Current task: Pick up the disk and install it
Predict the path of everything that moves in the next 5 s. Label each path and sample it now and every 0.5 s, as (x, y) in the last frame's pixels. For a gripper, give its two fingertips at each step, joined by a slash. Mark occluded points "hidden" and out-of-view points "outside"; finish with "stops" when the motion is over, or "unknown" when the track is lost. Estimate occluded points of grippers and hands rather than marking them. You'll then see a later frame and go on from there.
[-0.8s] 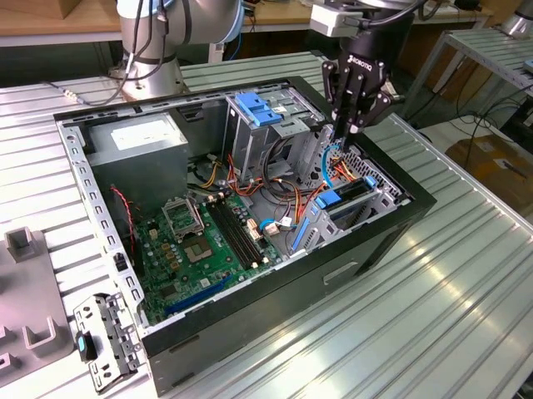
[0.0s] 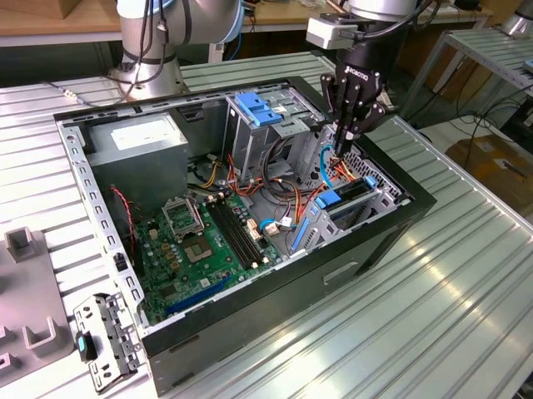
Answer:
gripper: (342, 146)/(347, 149) (344, 154)/(347, 156) (342, 157)/(345, 159) (343, 157)/(345, 159) (343, 157)/(345, 159) (340, 158)/(343, 160) (343, 161)/(346, 164) (344, 169)/(347, 171) (347, 172)/(350, 175) (348, 175)/(351, 178) (351, 177)/(354, 180)

